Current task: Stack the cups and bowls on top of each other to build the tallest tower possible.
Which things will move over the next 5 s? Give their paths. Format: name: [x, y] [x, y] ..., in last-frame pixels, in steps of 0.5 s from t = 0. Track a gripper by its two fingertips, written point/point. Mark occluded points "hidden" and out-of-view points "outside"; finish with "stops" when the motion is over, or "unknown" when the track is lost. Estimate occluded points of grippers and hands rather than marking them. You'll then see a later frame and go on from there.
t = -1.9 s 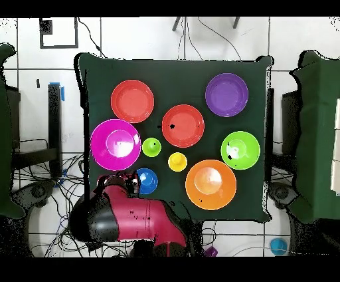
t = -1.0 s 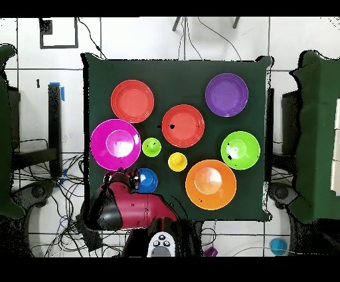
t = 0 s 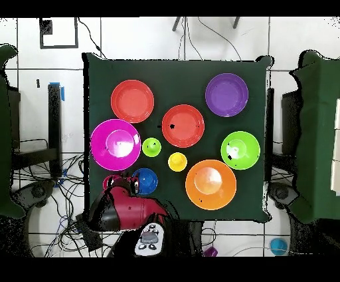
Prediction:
gripper: [126, 172]/[136, 173] [118, 176]/[128, 178] [119, 177]/[129, 180] [122, 172]/[132, 175] [128, 163]/[138, 167] [143, 146]/[153, 152] [149, 131]/[159, 137] [152, 123]/[162, 129] [151, 121]/[161, 126] [150, 122]/[159, 128] [142, 125]/[152, 130]

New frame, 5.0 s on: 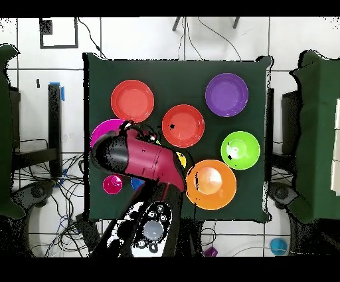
gripper: [142, 125]/[152, 130] [141, 129]/[151, 135] [144, 129]/[154, 135] [143, 129]/[153, 135] [139, 132]/[149, 137] [141, 143]/[150, 148] [143, 149]/[152, 154] [142, 151]/[151, 157] [136, 155]/[146, 159] [133, 157]/[142, 162] [132, 165]/[141, 170]

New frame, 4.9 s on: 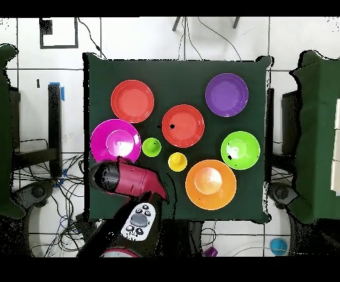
blue cup: hidden [144, 181] [144, 181] [143, 182] [142, 183] [146, 186] [152, 193] [152, 188] [147, 190] [147, 185] [151, 166]
gripper: [132, 166]/[141, 171] [129, 175]/[138, 180] [126, 181]/[135, 186] [126, 183]/[134, 188] [127, 184]/[135, 189] [136, 188]/[140, 191] [140, 190]/[140, 190] [140, 185]/[140, 185] [133, 190]/[133, 190] [133, 182]/[133, 182] [138, 158]/[138, 158]

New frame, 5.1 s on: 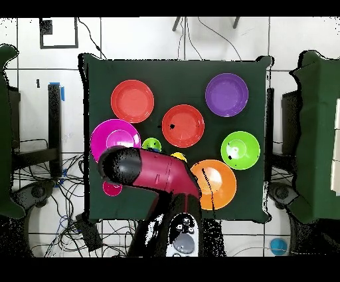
blue cup: [152, 162] [161, 139] hidden hidden hidden hidden [169, 111] [164, 119] [157, 127] [147, 134] [149, 131]
gripper: [138, 159]/[138, 159] [146, 134]/[146, 134] [152, 124]/[152, 124] [155, 115]/[155, 115] [165, 98]/[165, 98] [167, 89]/[167, 89] [157, 105]/[157, 105] [150, 117]/[150, 117] [142, 123]/[142, 123] [129, 130]/[129, 130] [135, 129]/[135, 129]

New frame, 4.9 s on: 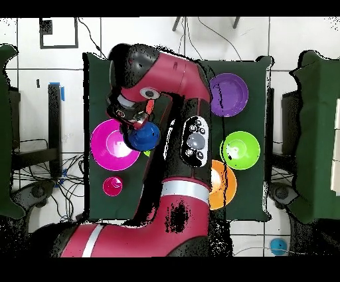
blue cup: [144, 136] [166, 112] [176, 99] [180, 94] [186, 96] [191, 96] [191, 94] [191, 89] [191, 83] [191, 78] [192, 73]
red bowl: hidden hidden [183, 126] [183, 126] [182, 122] [181, 117] [183, 115] [180, 123] [179, 130] stops
gripper: [133, 130]/[133, 130] [156, 105]/[156, 105] [165, 92]/[165, 92] [167, 93]/[167, 93] [174, 98]/[174, 98] [178, 96]/[178, 96] [177, 94]/[177, 94] [178, 86]/[178, 86] [177, 81]/[177, 81] [175, 79]/[177, 80] [172, 77]/[181, 82]

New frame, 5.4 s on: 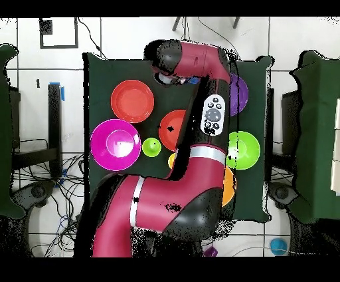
gripper: [172, 75]/[181, 80] [172, 74]/[182, 79] [172, 79]/[182, 84] [173, 82]/[182, 88] [178, 86]/[188, 92] [182, 91]/[192, 97] [184, 96]/[193, 102] [187, 101]/[197, 107] [197, 112]/[206, 118] [201, 115]/[210, 121] [201, 114]/[210, 120]

